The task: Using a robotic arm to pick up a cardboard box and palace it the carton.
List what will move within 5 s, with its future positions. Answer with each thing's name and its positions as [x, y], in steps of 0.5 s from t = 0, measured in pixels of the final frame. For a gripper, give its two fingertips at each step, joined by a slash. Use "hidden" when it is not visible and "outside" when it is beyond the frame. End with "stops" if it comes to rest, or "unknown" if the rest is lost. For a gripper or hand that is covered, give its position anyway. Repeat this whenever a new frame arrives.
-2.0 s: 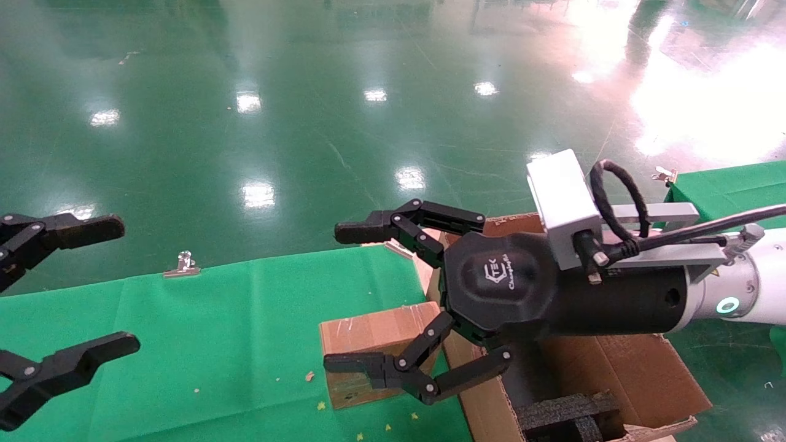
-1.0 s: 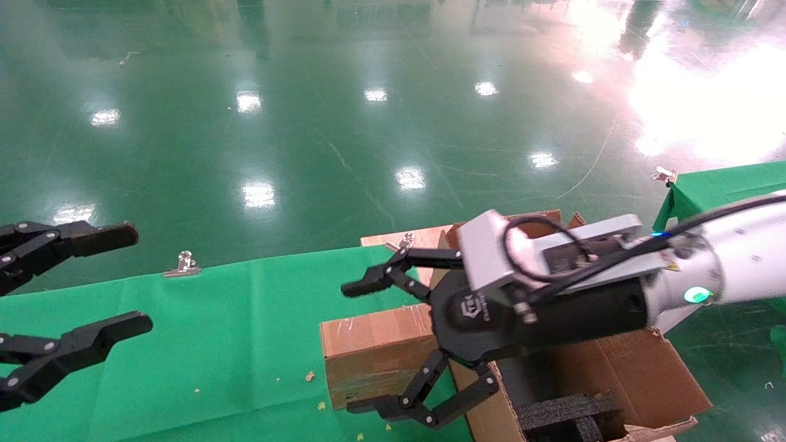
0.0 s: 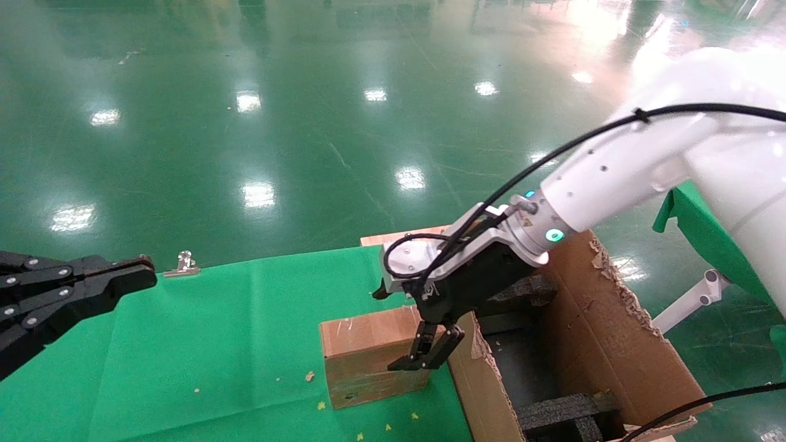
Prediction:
small cardboard box: [381, 355] [380, 356] [380, 358] [379, 360] [383, 365] [356, 329] [404, 263] [567, 239] [598, 270] [598, 282] [632, 307]
robot's left gripper: [87, 284]/[84, 270] [87, 279]/[86, 274] [87, 282]/[84, 271] [84, 305]/[74, 253] [71, 332]/[54, 238] [64, 341]/[47, 234] stops
robot's right gripper: [391, 358]/[379, 301] [400, 361]/[382, 309] [403, 363]/[383, 313] [398, 361]/[382, 320] [388, 351]/[380, 329] [373, 295]/[367, 275] [461, 237]/[457, 218] [597, 233]/[596, 217] [630, 271]/[629, 257] [622, 279]/[625, 269] [643, 291]/[651, 286]

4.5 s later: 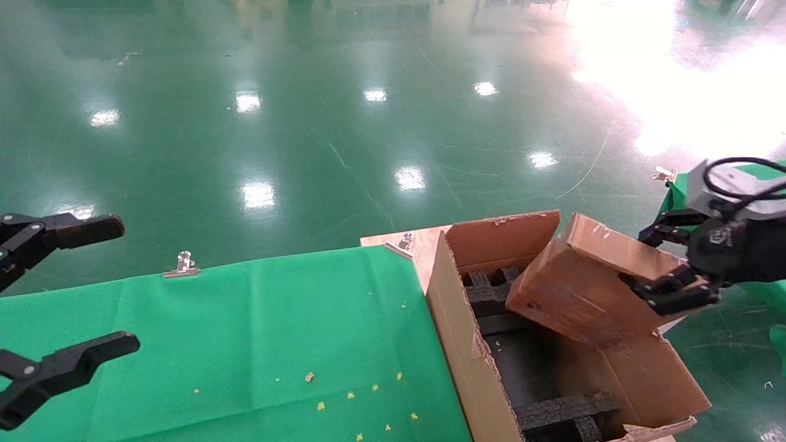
small cardboard box: [598, 282] [632, 307] [634, 308] [613, 302] [607, 315] [600, 327] [586, 333] [583, 335] [579, 338] [576, 340] [567, 347]
robot's right gripper: [622, 279]/[625, 269] [643, 291]/[651, 286] [636, 280]/[645, 277] [615, 280]/[625, 279] [616, 302]/[626, 301] [603, 306]/[612, 305] [586, 317]/[595, 315] [574, 329]/[582, 328] [569, 334]/[578, 332] [567, 328]/[585, 325] [549, 289]/[581, 282]

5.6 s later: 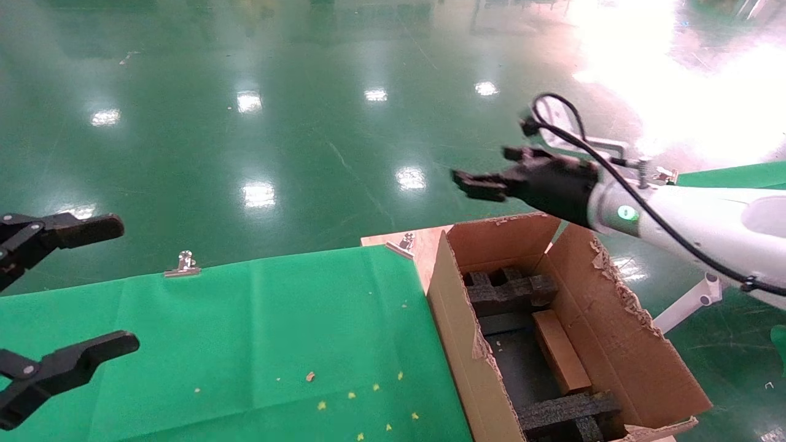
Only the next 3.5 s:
robot's right gripper: [477, 190]/[515, 174] [442, 158]/[483, 138] [442, 179]/[480, 160] [409, 226]/[443, 204] [356, 271]/[384, 234] [335, 321]/[345, 237] [350, 348]/[352, 238] [346, 342]/[349, 238]

